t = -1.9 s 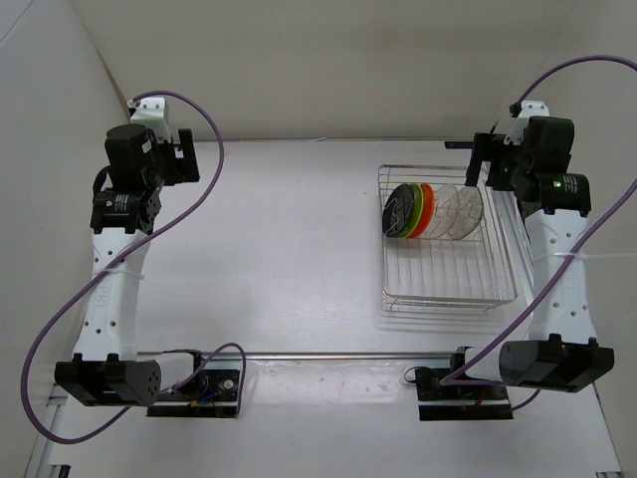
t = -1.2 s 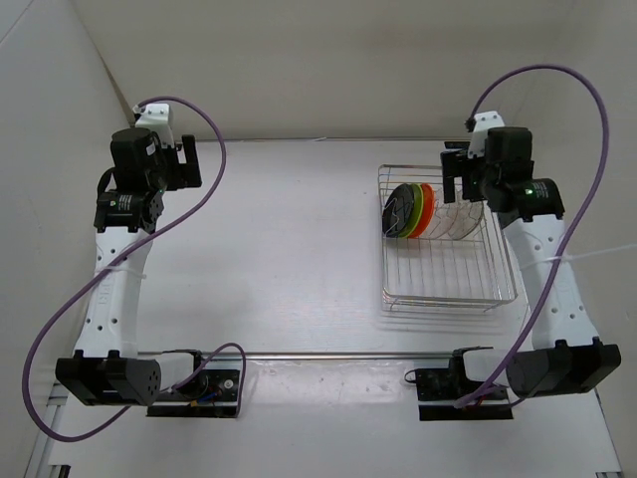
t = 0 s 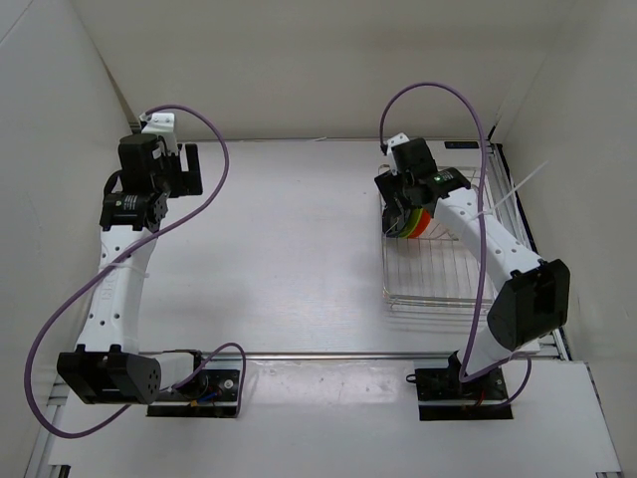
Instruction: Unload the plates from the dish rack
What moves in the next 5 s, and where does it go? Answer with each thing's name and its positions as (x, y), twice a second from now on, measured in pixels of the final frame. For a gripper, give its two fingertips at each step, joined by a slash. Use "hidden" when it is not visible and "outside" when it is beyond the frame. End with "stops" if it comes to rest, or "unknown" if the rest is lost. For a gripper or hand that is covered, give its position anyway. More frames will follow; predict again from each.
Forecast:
black plate: (398, 210) (398, 210) (398, 210) (398, 210) (396, 211) (396, 211) (397, 212) (401, 205) (409, 186) (406, 181) (392, 191)
robot's left gripper: (156, 177)/(194, 176) (156, 181)/(195, 181) (156, 184)/(195, 184) (157, 188)/(196, 188) (158, 189)/(196, 189) (157, 188)/(195, 188) (157, 188)/(195, 188) (156, 188)/(194, 188) (164, 184)/(201, 186) (249, 156)/(278, 166) (342, 173)/(360, 184)
robot's right gripper: (399, 205)/(429, 190) (397, 209)/(421, 195) (392, 206)/(414, 193) (394, 205)/(414, 193) (400, 201)/(412, 194) (404, 198)/(408, 196) (410, 195)/(410, 195) (415, 191)/(415, 191) (426, 169)/(426, 169) (429, 156)/(429, 156) (400, 181)/(400, 181)

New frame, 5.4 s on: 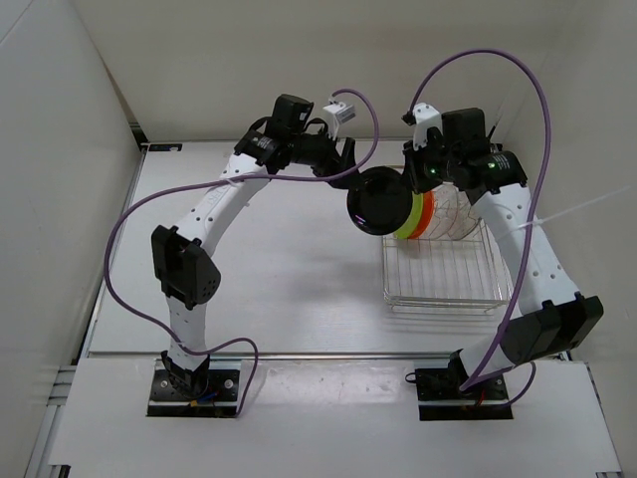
black plate: (379, 200) (381, 198) (376, 200) (343, 207) (268, 211) (256, 223) stops
robot's left gripper: (350, 174)/(365, 186) (358, 186)/(369, 195) (364, 192)/(365, 192) (322, 205)/(323, 205) (250, 215)/(251, 215) (239, 228)/(240, 228) (231, 228)/(247, 216) (185, 209)/(213, 204) (174, 181)/(208, 179) (168, 186)/(203, 185) (168, 189)/(204, 188)
robot's right gripper: (402, 180)/(402, 180) (404, 178)/(404, 178) (407, 178)/(407, 178) (395, 186)/(425, 174) (403, 186)/(436, 174) (404, 187)/(438, 176) (411, 191)/(445, 181) (429, 195)/(453, 187) (419, 203)/(437, 194) (411, 205)/(421, 200) (415, 202)/(419, 200)

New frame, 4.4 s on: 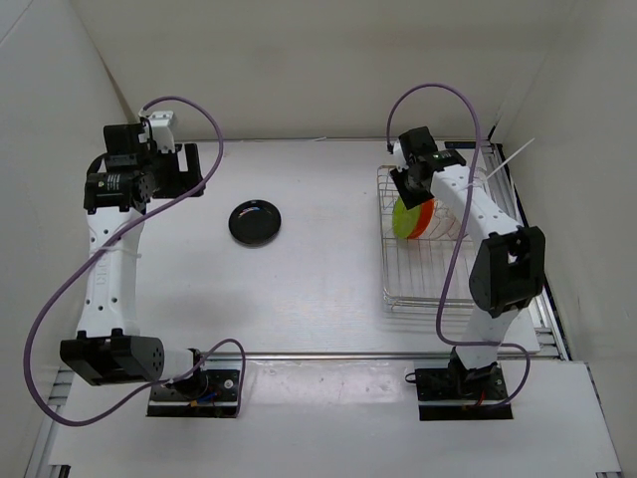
green plate: (407, 211) (406, 211) (407, 211) (413, 203) (431, 176) (401, 186) (384, 198) (384, 202) (364, 205) (282, 202) (254, 203)
robot's left gripper: (168, 184)/(204, 184) (168, 188)/(204, 188) (168, 188)/(204, 187) (172, 185)/(207, 184) (209, 164)/(241, 169) (327, 153)/(347, 171) (358, 169)/(375, 189) (364, 178)/(366, 181) (354, 188)/(354, 188) (237, 190)/(237, 190) (231, 199)/(231, 199)
robot's right gripper: (411, 206)/(423, 200) (415, 202)/(419, 200) (420, 198)/(422, 198) (430, 187)/(430, 187) (454, 162)/(454, 162) (424, 171)/(424, 171) (404, 182)/(404, 182) (406, 183)/(406, 183) (394, 195)/(418, 181) (417, 191)/(450, 184) (418, 190)/(450, 184)

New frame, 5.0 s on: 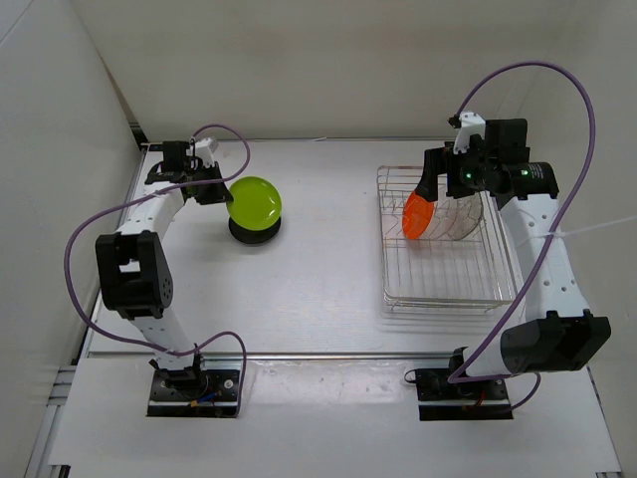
green plate: (254, 203) (250, 217) (255, 221) stops
orange plate: (418, 211) (418, 211) (418, 211) (418, 211) (418, 211) (418, 211) (424, 206) (440, 188) (443, 175) (399, 197) (388, 203)
robot's left gripper: (231, 199)/(231, 199) (229, 212)/(231, 211) (215, 216)/(240, 212) (178, 167)/(213, 168) (165, 181)/(202, 180) (164, 182)/(202, 181) (165, 184)/(203, 183) (171, 184)/(207, 184) (226, 159)/(258, 166) (351, 189)/(368, 205) (364, 197)/(368, 200)
robot's right gripper: (417, 190)/(450, 184) (420, 191)/(453, 186) (424, 194)/(458, 189) (439, 204)/(469, 198) (427, 199)/(446, 193) (428, 205)/(435, 203) (435, 199)/(436, 199) (446, 184)/(446, 184) (476, 160)/(476, 160) (420, 183)/(420, 183) (407, 185)/(407, 185)

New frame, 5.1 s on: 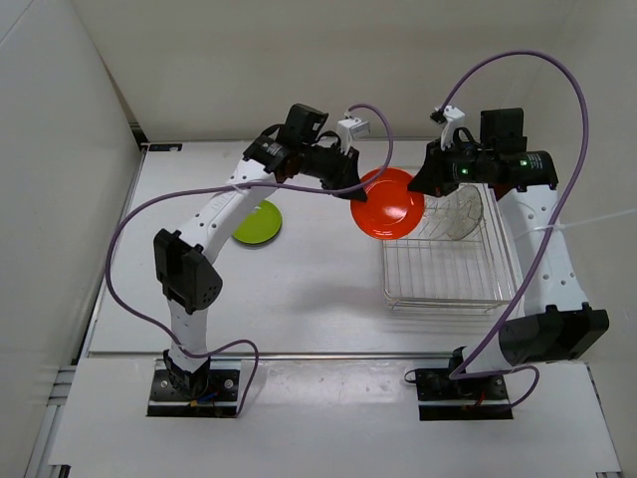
orange plate: (387, 203) (333, 212) (288, 217) (255, 219) (250, 214) (251, 217) stops
robot's left gripper: (366, 198)/(366, 199) (297, 208)/(297, 208) (240, 215)/(241, 215) (235, 219)/(235, 219) (232, 218)/(235, 217) (223, 216)/(238, 211) (213, 209)/(239, 207) (203, 178)/(235, 183) (199, 181)/(232, 187) stops
robot's right gripper: (408, 186)/(408, 186) (402, 191)/(432, 183) (404, 194)/(433, 186) (403, 198)/(431, 188) (402, 198)/(431, 188) (402, 198)/(431, 189) (430, 192)/(466, 184) (453, 198)/(473, 192) (458, 203)/(468, 200) (459, 202)/(464, 200) (461, 202)/(461, 202)

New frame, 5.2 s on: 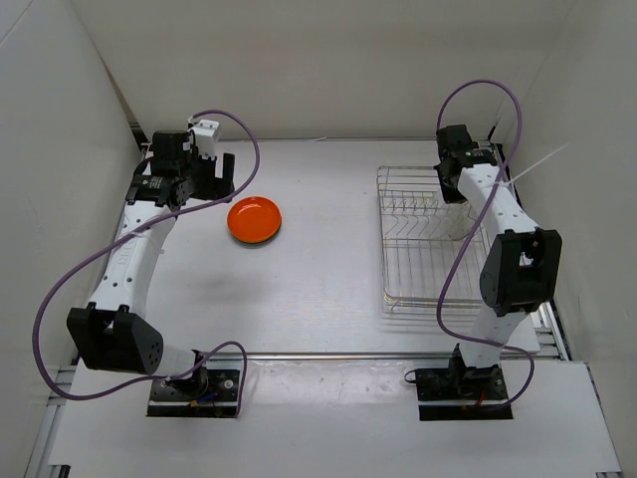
clear plate: (445, 211) (460, 195) (437, 182) (400, 185) (390, 187) (373, 197) (345, 217) (326, 230) (326, 224) stops
robot's left gripper: (200, 183)/(233, 189) (201, 179)/(234, 185) (272, 158)/(298, 166) (351, 174)/(368, 182) (361, 175)/(367, 177) (358, 178)/(358, 178) (320, 194)/(320, 194) (311, 214)/(311, 214) (312, 207)/(312, 207) (311, 202)/(316, 205) (306, 200)/(318, 207)
robot's right gripper: (463, 201)/(463, 201) (488, 180)/(488, 180) (479, 161)/(479, 161) (426, 177)/(426, 177) (419, 178)/(419, 178) (406, 189)/(427, 185) (411, 190)/(439, 184) (411, 192)/(440, 185) (410, 192)/(438, 186) (410, 192)/(437, 186) (414, 193)/(445, 187)

